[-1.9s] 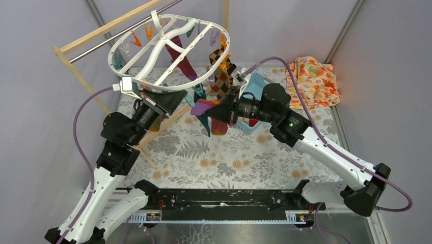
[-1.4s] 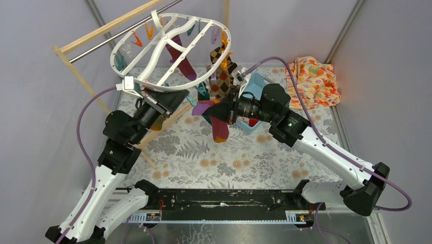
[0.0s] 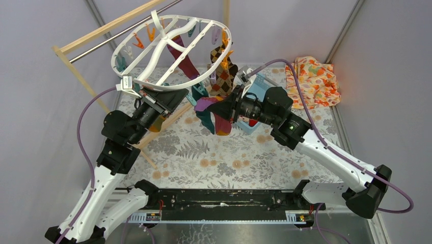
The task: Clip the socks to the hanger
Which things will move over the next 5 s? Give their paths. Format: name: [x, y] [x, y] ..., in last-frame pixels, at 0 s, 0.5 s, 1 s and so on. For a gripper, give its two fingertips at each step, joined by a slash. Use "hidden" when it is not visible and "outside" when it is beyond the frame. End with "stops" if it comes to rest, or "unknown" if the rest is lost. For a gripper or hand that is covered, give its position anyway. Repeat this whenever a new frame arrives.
white round clip hanger: [171, 51] [171, 51] [171, 51] [171, 50] [171, 50] [165, 49] [157, 48] [152, 47] [162, 41] [159, 43] [159, 44]
maroon sock with purple cuff: [217, 113] [217, 111] [217, 112] [216, 111] [215, 111] [210, 110] [203, 107] [202, 96] [221, 103] [205, 103] [211, 113]
dark teal sock: [204, 112] [205, 111] [205, 111] [205, 111] [205, 109] [208, 102] [214, 90] [215, 88] [220, 83] [218, 86] [216, 91]
dark brown argyle sock: [223, 65] [224, 64] [223, 63] [223, 63] [222, 62] [213, 59] [199, 55] [193, 49] [194, 45] [205, 48] [207, 56]
tan argyle sock: [221, 82] [221, 81] [220, 80] [220, 80] [219, 80] [217, 77] [212, 71] [214, 74] [212, 59] [215, 68] [222, 75]
maroon sock with purple toe: [182, 57] [182, 57] [182, 56] [181, 56] [181, 55] [167, 55] [146, 54] [144, 52] [141, 50] [157, 44] [150, 52]
olive sock with orange toe: [156, 116] [155, 116] [155, 116] [155, 116] [156, 116] [159, 119] [164, 123] [175, 114] [175, 116] [171, 106] [163, 113]
left gripper: [189, 90]/[187, 94] [189, 90]/[187, 94] [189, 91]/[187, 94] [189, 91]/[187, 94] [190, 90]/[188, 93] [191, 90]/[188, 94] [191, 91]/[188, 97] [188, 99]/[184, 108] [201, 99]/[197, 106] [201, 98]/[197, 105] [196, 100]/[192, 108]
right gripper: [207, 107]/[207, 110] [207, 105]/[207, 108] [207, 103]/[207, 106] [206, 104]/[206, 106] [204, 104]/[205, 107] [205, 107]/[210, 113] [206, 112]/[218, 122] [238, 111]/[242, 125] [248, 116]/[252, 130] [231, 113]/[239, 126] [214, 99]/[220, 106]

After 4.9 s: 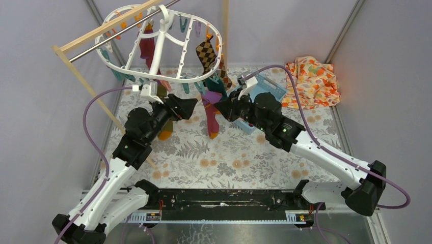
maroon sock with purple cuff: [212, 113] [202, 115] [193, 117] [192, 113] [185, 120] [178, 123] [177, 124] [183, 122] [189, 116] [189, 120] [171, 125]
dark teal sock: [217, 90] [212, 99] [208, 107] [205, 104] [200, 111] [193, 118] [194, 122] [198, 117] [203, 109] [200, 113] [182, 127]
dark brown argyle sock: [207, 56] [210, 57] [213, 59] [218, 64] [212, 66] [217, 78] [217, 78] [215, 72] [210, 61] [212, 65] [219, 82]
tan argyle sock: [223, 75] [221, 78] [219, 82] [218, 82] [215, 85] [209, 93] [210, 96] [210, 93] [211, 89] [213, 91] [207, 101]
maroon sock with purple toe: [149, 53] [157, 50] [166, 46] [177, 40] [168, 50] [180, 44] [180, 44] [174, 45] [166, 49] [172, 49] [190, 46]
olive sock with orange toe: [164, 115] [157, 106] [151, 98] [152, 95] [141, 99] [142, 106] [140, 104] [143, 104] [147, 104] [151, 110] [138, 99]
left gripper: [197, 100]/[194, 108] [187, 100]/[184, 111] [177, 101]/[176, 115] [173, 101]/[171, 117] [176, 97]/[172, 112] [189, 93]/[184, 103] [194, 95]/[188, 104] [192, 95]/[187, 104] [183, 96]/[178, 106] stops
right gripper: [213, 104]/[219, 111] [222, 70]/[226, 81] [228, 41]/[231, 55] [219, 46]/[222, 60] [217, 52]/[223, 62] [215, 64]/[221, 72] [219, 68]/[225, 77] [216, 72]/[222, 81] [209, 76]/[214, 87] [198, 90]/[203, 102] [179, 111]/[184, 121]

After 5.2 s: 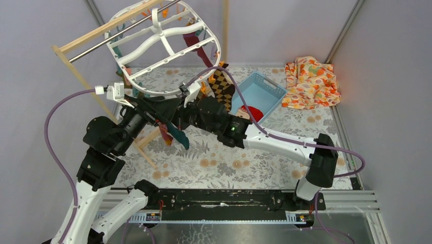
white round clip hanger: [163, 46] [162, 43] [160, 41] [160, 39] [162, 36] [167, 34] [170, 34] [169, 34] [170, 34] [170, 34] [175, 35]
maroon sock with purple cuff: [165, 127] [163, 120] [169, 122] [169, 119] [162, 113] [157, 109] [155, 108] [155, 109] [153, 109] [151, 107] [149, 103]
dark teal sock: [176, 132] [173, 125] [178, 117] [182, 119] [176, 120] [167, 121] [166, 122] [170, 121] [169, 120] stops
dark brown argyle sock: [221, 87] [217, 90] [217, 85] [218, 85] [216, 89] [216, 96] [215, 100] [215, 97] [216, 98] [215, 97] [219, 100]
tan argyle sock: [205, 104] [203, 104] [207, 103] [206, 103] [199, 108] [194, 112] [194, 113] [197, 113] [195, 113] stops
maroon sock with purple toe: [196, 44] [190, 45] [186, 43] [185, 42] [192, 42] [204, 42] [208, 42] [202, 44] [204, 42] [204, 43] [212, 46]
olive sock with orange toe: [134, 96] [130, 88] [132, 86] [133, 86] [132, 81] [138, 74] [141, 72] [139, 74] [141, 73] [141, 72] [147, 70]
left gripper: [182, 98]/[178, 108] [186, 101]/[181, 109] [193, 99]/[189, 107] [187, 95]/[186, 107] [174, 93]/[175, 108] [165, 93]/[168, 108] [164, 92]/[167, 109] [164, 92]/[167, 109] [162, 92]/[165, 109] [168, 94]/[168, 110] [183, 100]/[179, 113]
right gripper: [172, 117]/[178, 127] [172, 123]/[179, 133] [198, 112]/[206, 123] [218, 99]/[225, 115] [217, 91]/[222, 108] [209, 86]/[214, 100] [200, 89]/[208, 101] [198, 89]/[206, 100] [197, 87]/[205, 97] [195, 86]/[203, 95] [194, 84]/[201, 91]

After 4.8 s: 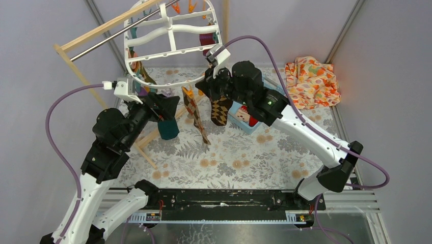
maroon sock with purple cuff: [149, 104] [150, 100] [146, 101] [144, 101] [144, 102] [143, 98] stops
dark teal sock: [167, 121] [166, 110] [165, 116] [165, 117] [164, 118] [163, 116] [163, 115] [165, 115] [163, 112] stops
tan argyle sock: [194, 115] [191, 107] [194, 113] [195, 115] [196, 118] [194, 116] [195, 116] [192, 115] [191, 118] stops
maroon sock with purple toe: [208, 44] [219, 49] [215, 51] [213, 52] [213, 52] hidden hidden hidden [219, 50] [224, 58] [221, 53]
olive sock with orange toe: [142, 72] [154, 65] [147, 67] [143, 68] [144, 69] [143, 67] [144, 66] [145, 65] [152, 66] [154, 66] [151, 67]
left gripper: [180, 97]/[175, 111] [191, 106]/[186, 117] [197, 105]/[192, 114] [200, 103]/[196, 111] [198, 105]/[192, 113] [203, 103]/[199, 109] [203, 97]/[200, 102] [202, 96]/[200, 100] [198, 96]/[196, 100] stops
right gripper: [195, 84]/[202, 92] [193, 83]/[198, 89] [193, 83]/[198, 89] [192, 83]/[197, 88] [191, 83]/[196, 89] [191, 84]/[196, 89] [191, 85]/[196, 91] [190, 85]/[195, 91] [196, 94]/[201, 100] stops

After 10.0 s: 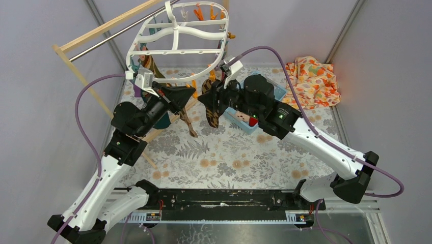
white round clip hanger: [177, 40] [177, 40] [177, 40] [177, 40] [178, 39] [175, 40] [174, 41] [174, 41] [170, 47] [165, 49] [168, 48]
maroon sock with purple cuff: [140, 97] [140, 97] [140, 96] [140, 95] [140, 94] [139, 86] [138, 86] [138, 90] [134, 102] [132, 104] [132, 100]
dark teal sock: [160, 113] [159, 113] [160, 113] [160, 111] [160, 111] [159, 103] [157, 101] [156, 100] [153, 115] [159, 115] [153, 117]
maroon sock with purple toe: [221, 56] [220, 55] [221, 57] hidden hidden hidden hidden [232, 65] [213, 64] [207, 63] hidden
olive sock with orange toe: [153, 68] [152, 67] [151, 66] [155, 65] [154, 65] [153, 60] [156, 58] [162, 57] [148, 68] [149, 69] [145, 68]
left gripper: [196, 88]/[194, 92] [196, 88]/[194, 92] [194, 88]/[192, 91] [195, 88]/[193, 91] [182, 84]/[191, 89] [187, 75]/[187, 82] [189, 81]/[186, 87] [188, 92]/[185, 98] [184, 89]/[192, 94] [186, 84]/[194, 90] [195, 84]/[198, 88]
right gripper: [197, 98]/[203, 104] [190, 98]/[196, 105] [188, 96]/[195, 103] [190, 96]/[196, 103] [190, 96]/[196, 103] [191, 94]/[198, 101] stops

